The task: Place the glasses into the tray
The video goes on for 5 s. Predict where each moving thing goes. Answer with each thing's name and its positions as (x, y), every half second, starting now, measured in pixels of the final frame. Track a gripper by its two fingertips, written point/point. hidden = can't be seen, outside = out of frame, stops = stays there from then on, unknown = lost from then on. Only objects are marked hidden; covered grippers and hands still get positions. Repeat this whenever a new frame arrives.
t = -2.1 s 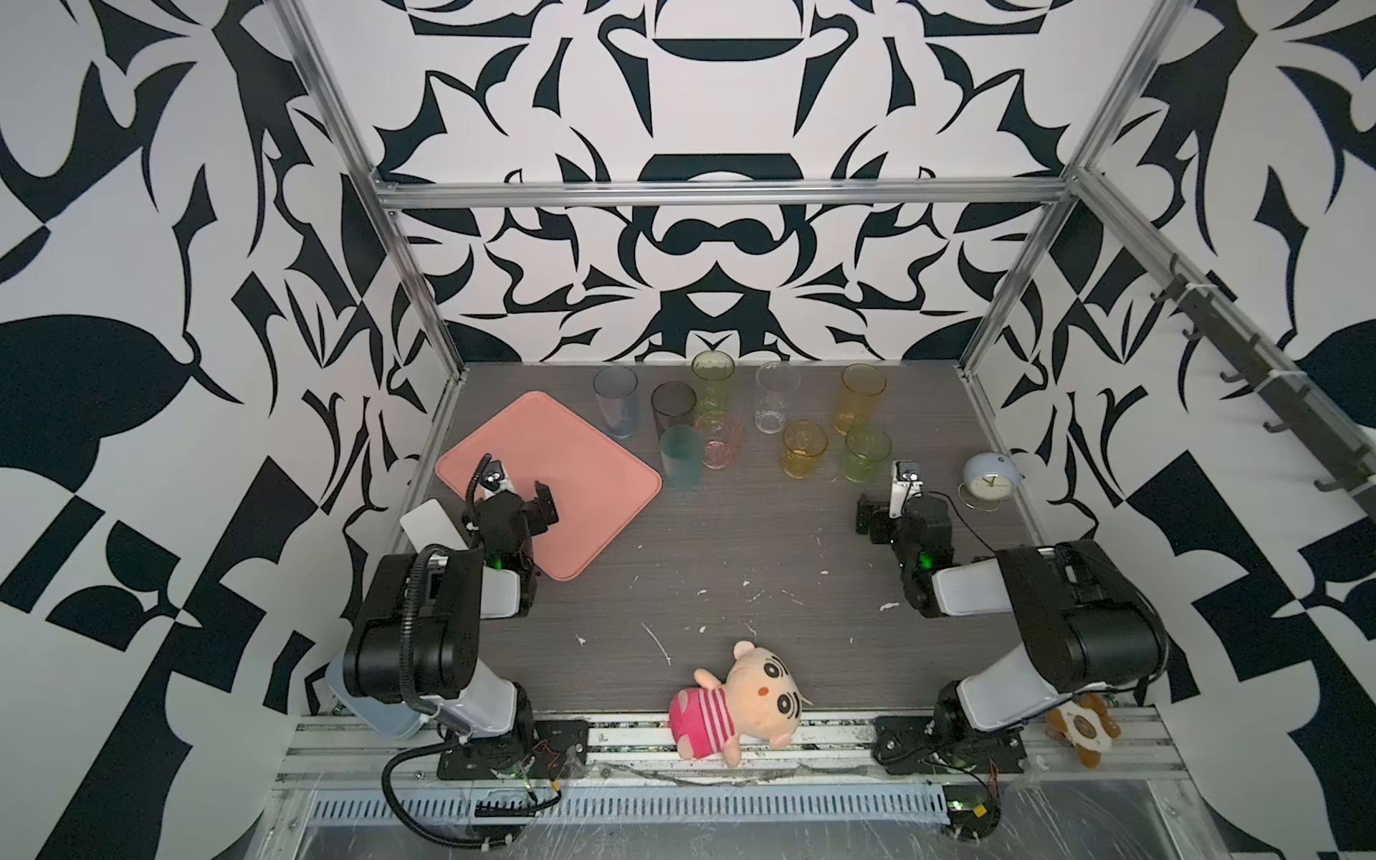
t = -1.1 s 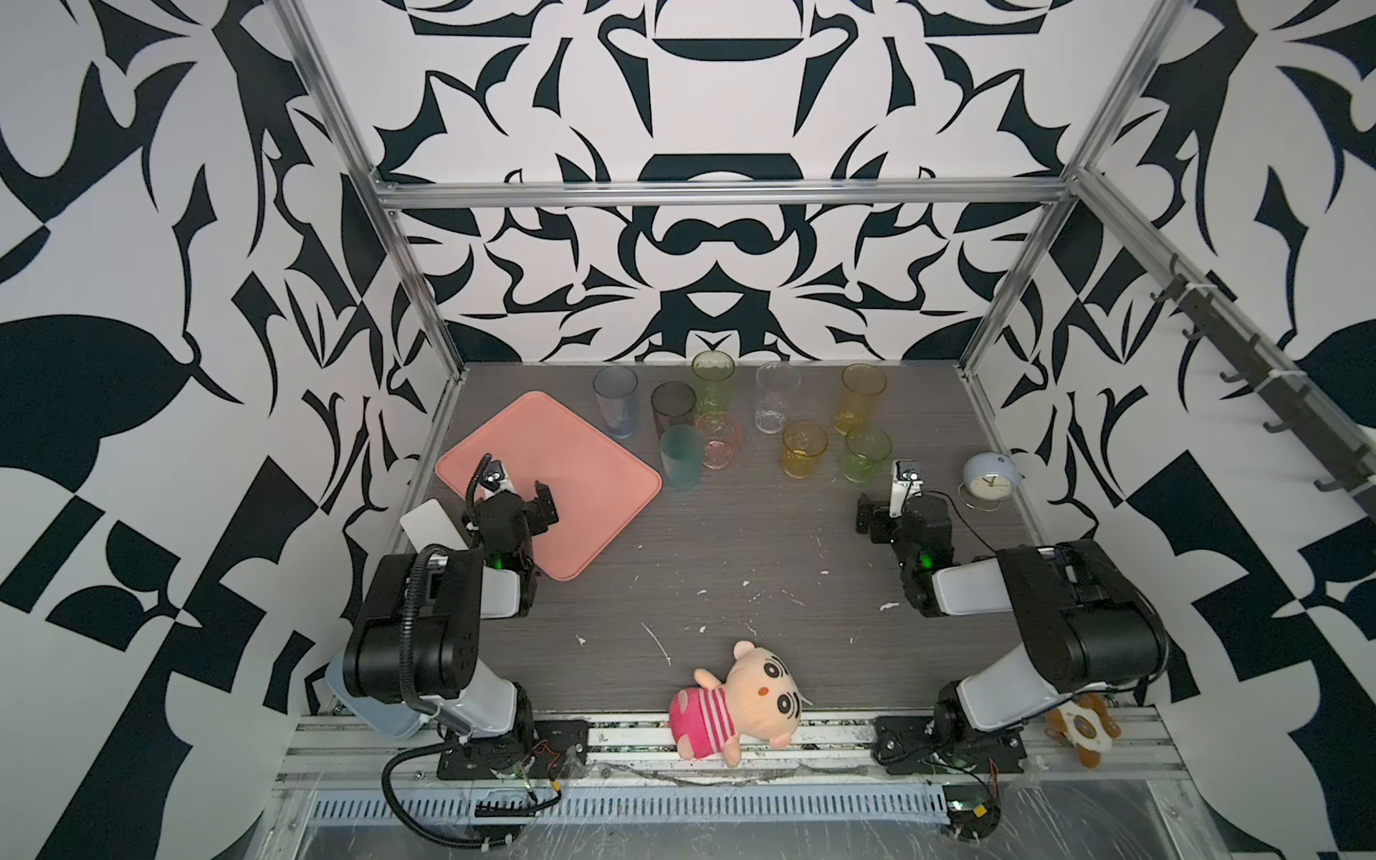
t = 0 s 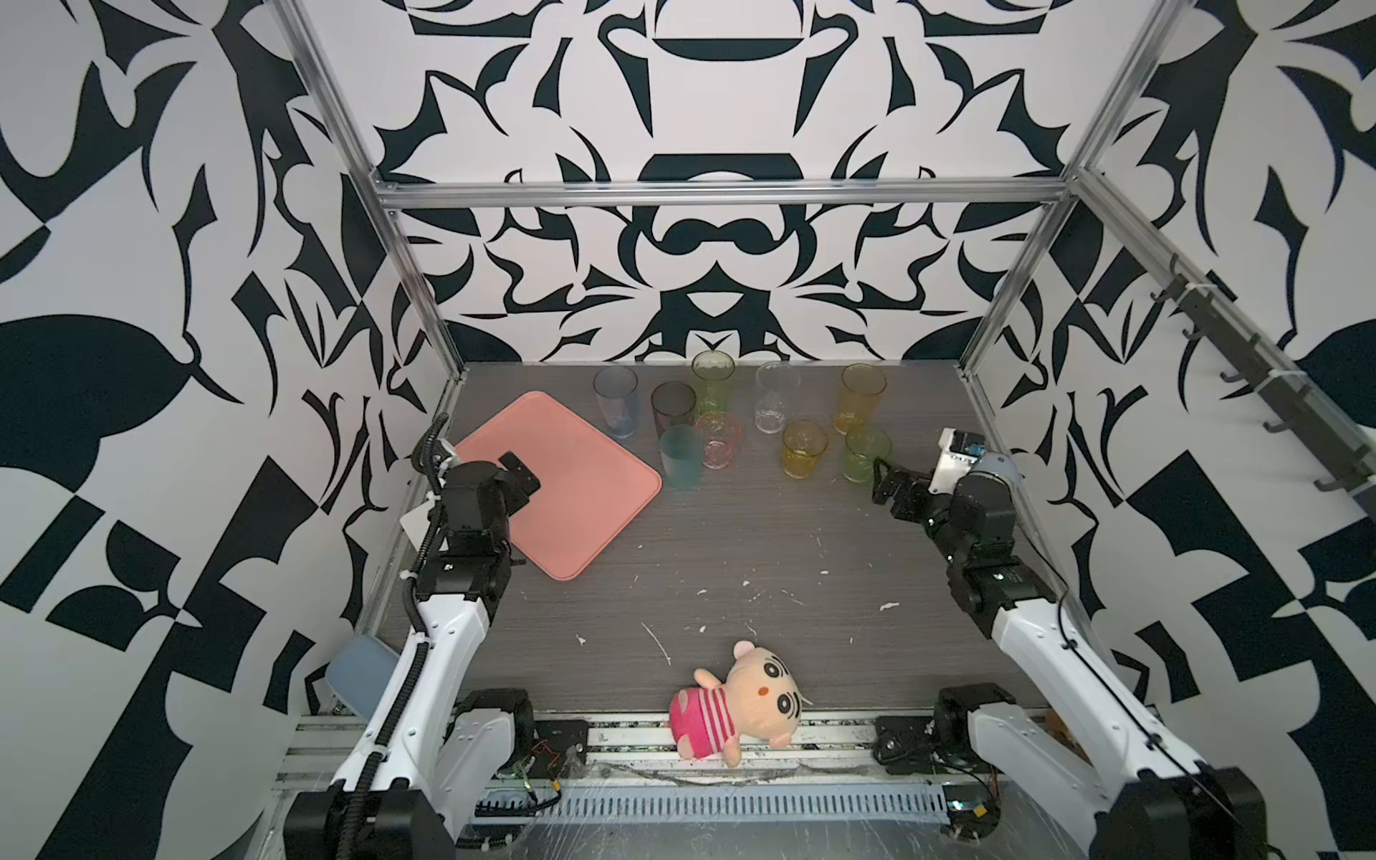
pink tray: (548, 484) (548, 484) (548, 484) (548, 484) (549, 484) (554, 487) (564, 498) (573, 510) (604, 534) (623, 549) (623, 550)
robot's left gripper: (462, 492)/(512, 456) (554, 537)/(609, 518) (573, 559)/(621, 548) (593, 549)/(630, 545) (601, 546)/(632, 543) (615, 544)/(634, 543) (636, 552)/(649, 553) (652, 562)/(659, 563) (683, 581)/(689, 583) (719, 583)/(729, 586) (623, 538)/(644, 536)
robot's right gripper: (877, 460)/(928, 472) (812, 496)/(847, 512) (771, 530)/(810, 536) (756, 534)/(795, 535) (757, 536)/(797, 536) (762, 535)/(803, 535) (768, 532)/(809, 533) (780, 535)/(821, 540) (784, 539)/(821, 547) (772, 557)/(805, 564) (722, 571)/(753, 572)

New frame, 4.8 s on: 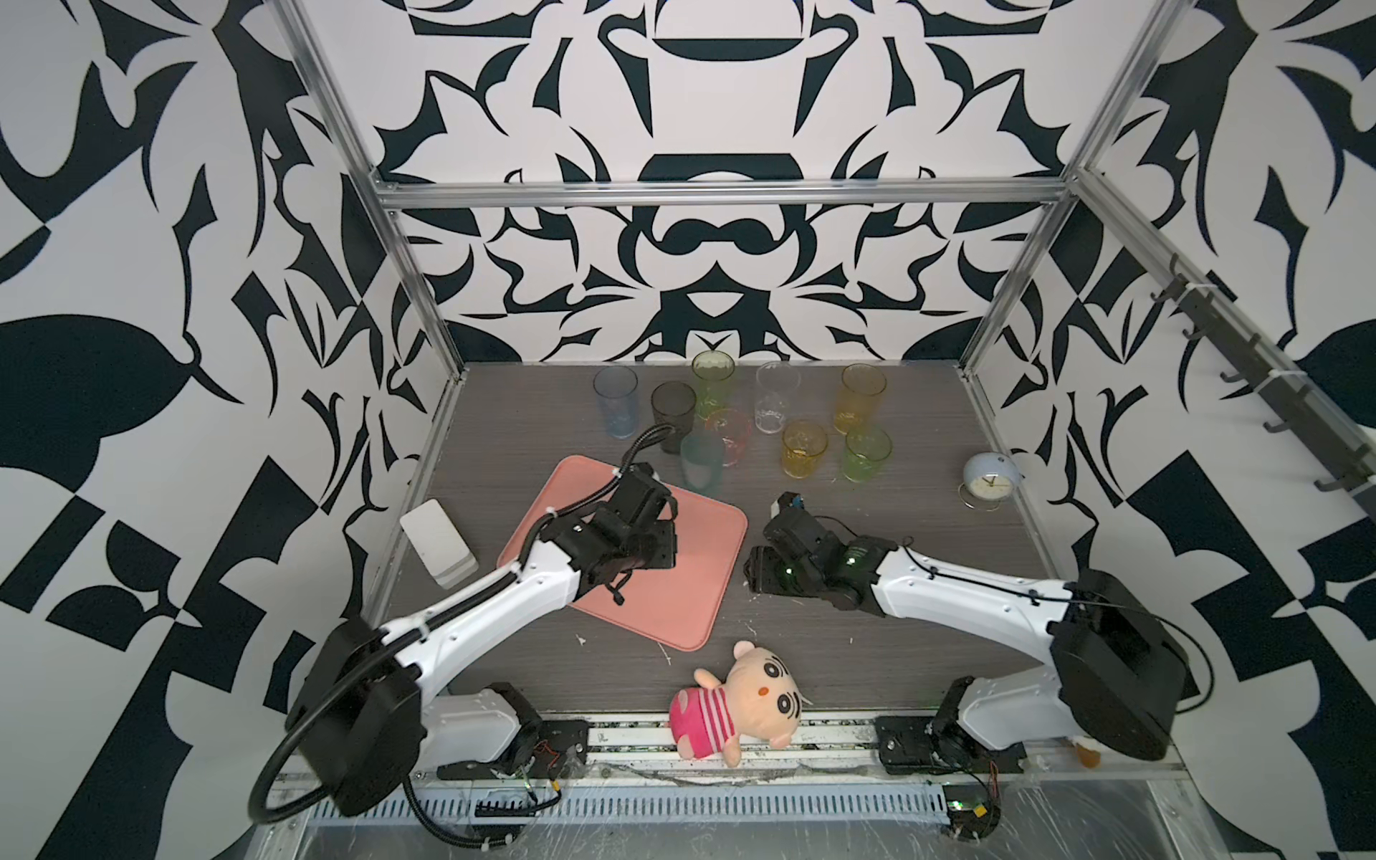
pink tray: (623, 550) (623, 550) (623, 550) (631, 552) (661, 560) (698, 565) (716, 563) (730, 560) stops
robot's left gripper: (658, 542)/(674, 543) (596, 539)/(619, 535) (588, 540)/(612, 535) (588, 540)/(612, 535) (584, 545)/(610, 541) (585, 545)/(612, 541) (587, 546)/(614, 542) (589, 545)/(616, 541) (590, 545)/(618, 540) (593, 537)/(628, 532) (576, 477)/(625, 464)
robot's right gripper: (745, 570)/(776, 573) (710, 577)/(737, 576) (718, 585)/(742, 582) (730, 583)/(738, 582) (774, 566)/(775, 566) (812, 563)/(813, 563) (838, 559)/(839, 559) (842, 559)/(843, 559) (845, 559)/(846, 559) (837, 528)/(857, 530) (819, 476)/(839, 476)

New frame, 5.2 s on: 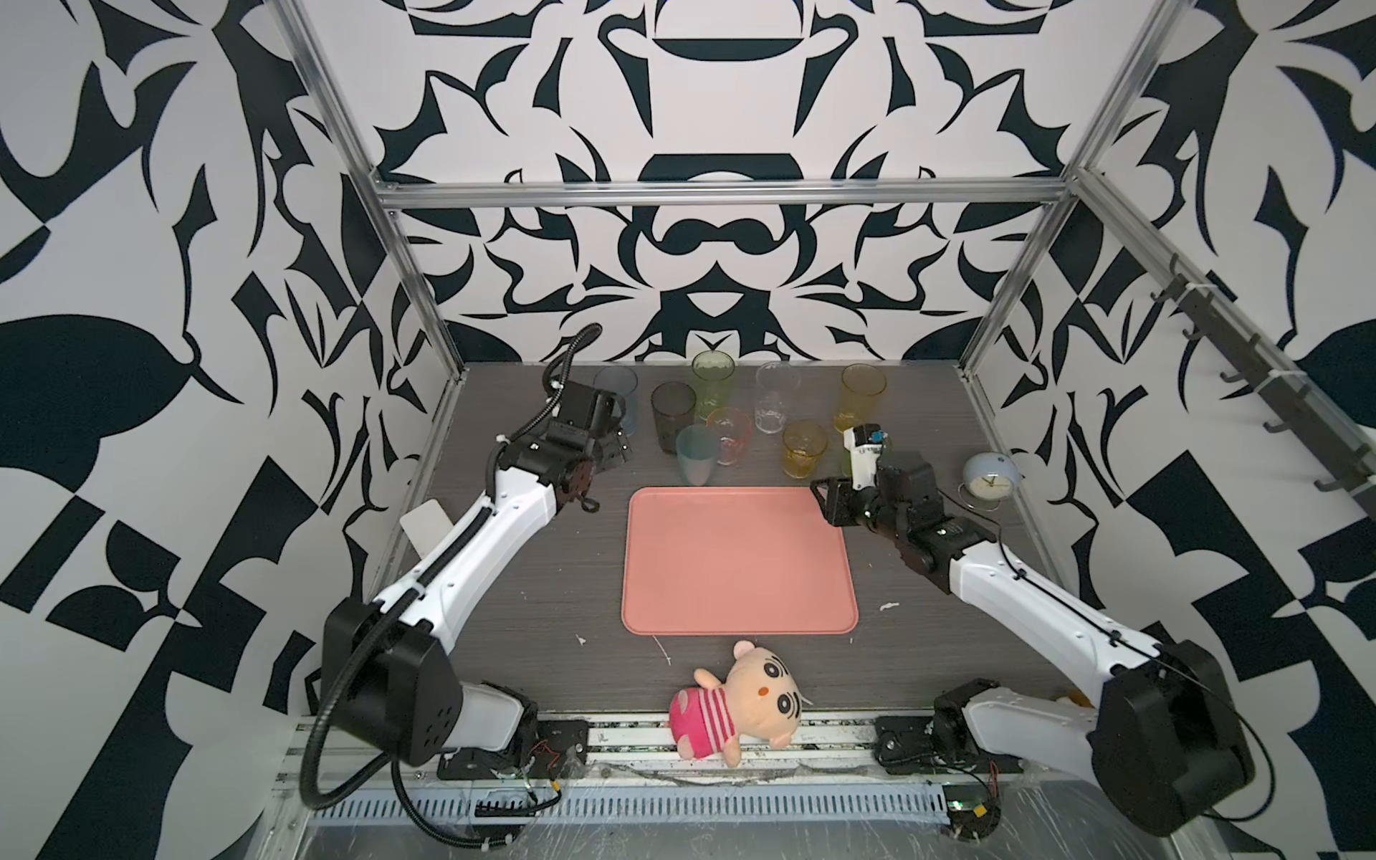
tall blue glass: (617, 400) (617, 400) (617, 400) (617, 400) (617, 400) (617, 402) (617, 405) (608, 407) (599, 418) (630, 454) (641, 490)
robot's left gripper: (567, 453)/(613, 436) (558, 404)/(598, 382) (572, 385)/(607, 368) (581, 388)/(608, 376) (587, 392)/(604, 385) (592, 396)/(601, 392) (594, 399)/(598, 398) (581, 402)/(585, 401) (567, 413)/(571, 412) (603, 448)/(607, 447) (612, 482)/(616, 482)
robot's right gripper: (811, 485)/(830, 484) (789, 493)/(807, 489) (775, 505)/(794, 497) (771, 505)/(791, 497) (768, 505)/(787, 497) (768, 505)/(787, 497) (767, 504)/(786, 496) (766, 503)/(785, 495) (766, 505)/(785, 497) (763, 507)/(795, 493) (763, 501)/(810, 484)

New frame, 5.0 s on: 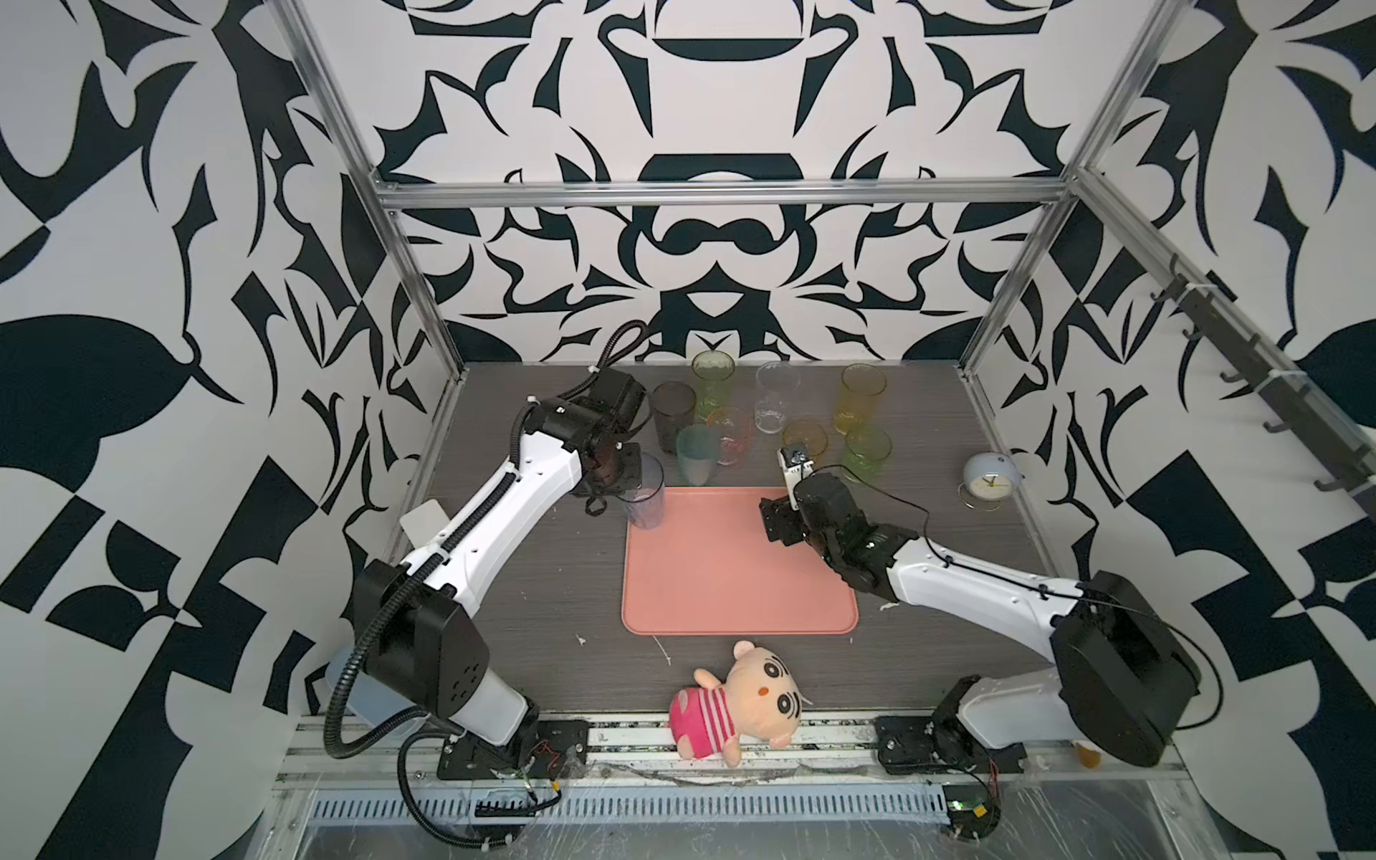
robot's left gripper: (612, 482)/(616, 482) (622, 482)/(626, 482) (630, 477)/(634, 477) (631, 479)/(635, 479) (627, 474)/(641, 474) (626, 458)/(647, 458) (627, 415)/(652, 414) (628, 392)/(657, 389) (639, 389)/(668, 386) (638, 397)/(666, 392) (640, 405)/(661, 400)

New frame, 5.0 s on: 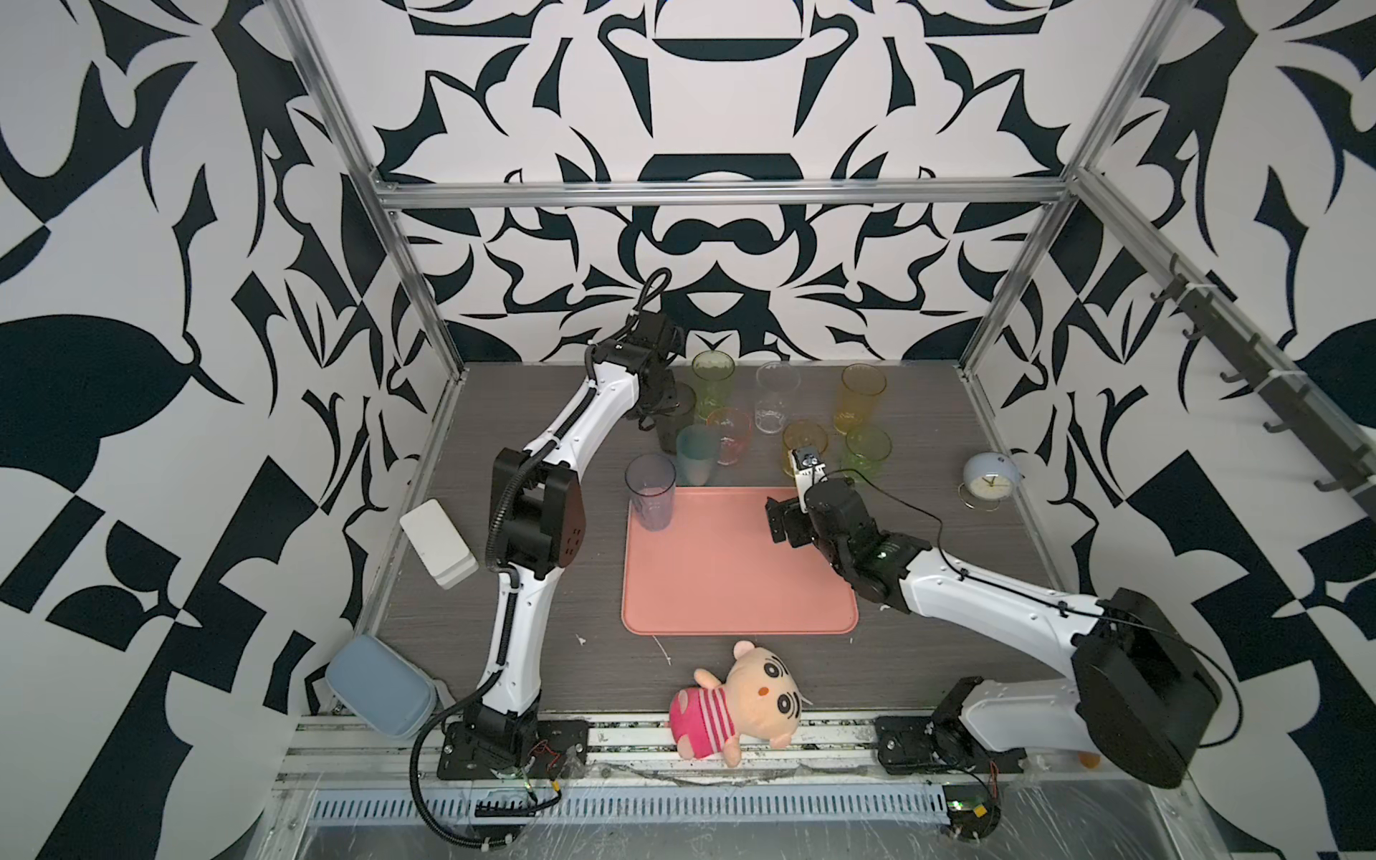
tall dark grey glass: (673, 415) (673, 415) (673, 415) (667, 412) (648, 412) (614, 429) (588, 467) (581, 507) (585, 546) (613, 548) (639, 550)
robot's left gripper: (640, 405)/(661, 400) (643, 403)/(658, 399) (647, 404)/(655, 402) (646, 405)/(649, 404) (626, 406)/(630, 406) (584, 418)/(589, 417) (556, 463)/(560, 463) (539, 506)/(544, 505) (555, 541)/(560, 540) (584, 540)/(589, 540) (611, 539)/(615, 540)

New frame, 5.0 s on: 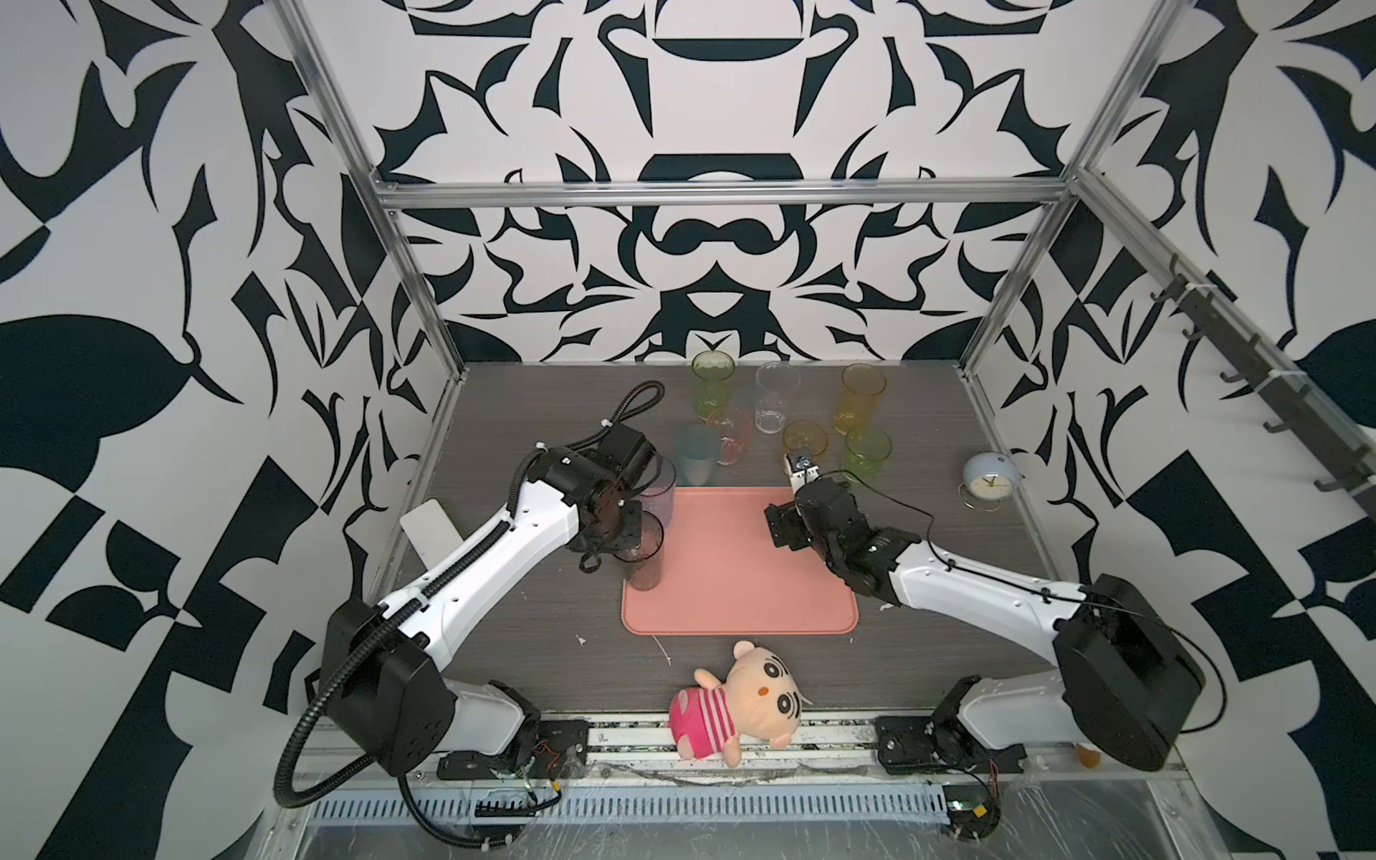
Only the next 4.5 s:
robot's left gripper: (611, 539)/(615, 540) (621, 531)/(625, 531) (624, 529)/(628, 529) (625, 528)/(629, 528) (623, 523)/(633, 523) (620, 514)/(638, 514) (613, 481)/(638, 482) (616, 433)/(648, 434) (634, 386)/(667, 384) (654, 368)/(685, 366)

